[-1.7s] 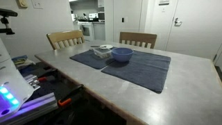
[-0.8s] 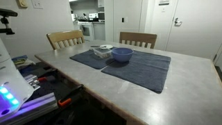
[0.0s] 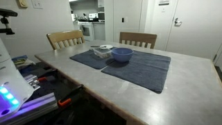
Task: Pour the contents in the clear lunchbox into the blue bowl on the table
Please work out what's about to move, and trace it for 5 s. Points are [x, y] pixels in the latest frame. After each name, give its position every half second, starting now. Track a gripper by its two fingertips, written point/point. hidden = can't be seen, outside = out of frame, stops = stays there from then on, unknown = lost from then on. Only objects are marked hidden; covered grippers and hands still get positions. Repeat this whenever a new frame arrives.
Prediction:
gripper: outside [77, 6]/[69, 6] [84, 10]/[77, 9] [85, 10]/[78, 9] [89, 12]/[81, 11] [92, 20]/[85, 18] [95, 27]/[88, 24] [95, 27]/[88, 24] [94, 34]/[88, 31] [96, 37]/[90, 34] [96, 43]/[90, 40]

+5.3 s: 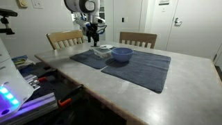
clear plastic lunchbox: [102, 53] [103, 53] [103, 53] [103, 53] [103, 53] [103, 53] [103, 53] [102, 53] [102, 53] [100, 52] [97, 51]
brown snack pieces: [104, 55] [104, 55] [104, 55] [104, 55] [104, 55] [104, 55] [104, 55] [104, 55] [103, 55] [102, 54] [99, 53]
gripper: [95, 46]/[90, 42] [94, 48]/[88, 45] [94, 49]/[89, 45] [95, 49]/[89, 45] [99, 47]/[93, 43] [100, 48]/[94, 45] [101, 49]/[95, 46] [100, 49]/[96, 47] [98, 49]/[97, 49] [97, 49]/[96, 48] [93, 46]/[93, 46]

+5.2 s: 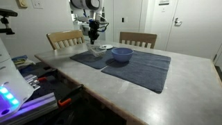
clear plastic lunchbox: [96, 50] [98, 45] [101, 40] [102, 39] [102, 39] [102, 38] [102, 37] [105, 34] [107, 32] stops
brown snack pieces: [99, 53] [100, 47] [104, 43] [105, 42] [105, 42] [105, 41] [104, 40] [107, 38] [109, 37] stops
gripper: [93, 44]/[92, 44] [94, 39]/[93, 39] [97, 34]/[96, 34] [97, 33]/[97, 33] [97, 34]/[97, 33] [97, 34]/[97, 33] [97, 32]/[97, 32] [99, 27]/[98, 27] [103, 25]/[102, 25] [104, 23]/[103, 23] [104, 23]/[104, 22]

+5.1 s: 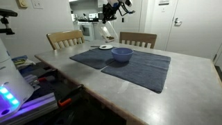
clear plastic lunchbox: [108, 32] [107, 31] [107, 31] [107, 30] [108, 29] [109, 27] [110, 27] [111, 28] stops
brown snack pieces: [110, 38] [109, 38] [109, 38] [110, 37] [110, 36] [112, 34] [113, 34] [113, 36] [114, 36] [114, 36] [114, 39]
gripper: [104, 24]/[103, 23] [103, 24]/[102, 23] [104, 21]/[103, 20] [104, 19]/[103, 18] [105, 19]/[105, 17] [107, 16]/[106, 15] [108, 16]/[107, 15] [110, 17]/[110, 16] [111, 17]/[111, 16] [112, 18]/[112, 17] [113, 19]/[112, 18]

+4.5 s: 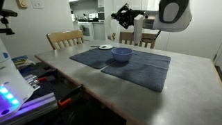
clear plastic lunchbox: [112, 29] [113, 29] [113, 28] [113, 27] [114, 27] [115, 25] [115, 25] [115, 26] [112, 29] [108, 35] [105, 41]
brown snack pieces: [114, 36] [114, 39] [114, 40] [116, 48] hidden hidden hidden hidden hidden hidden hidden
gripper: [112, 18]/[112, 17] [113, 19]/[112, 18] [114, 18]/[113, 17] [114, 19]/[114, 17] [115, 19]/[115, 18] [115, 16]/[115, 15] [115, 14]/[115, 12] [114, 15]/[114, 14] [111, 20]/[110, 19] [106, 27]/[105, 26] [102, 33]/[102, 32]

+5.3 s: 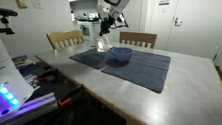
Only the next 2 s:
clear plastic lunchbox: [103, 43] [101, 48] [101, 50] [101, 51] [99, 53]
gripper: [101, 36]/[100, 36] [99, 42]/[99, 41] [99, 44]/[99, 43] stops

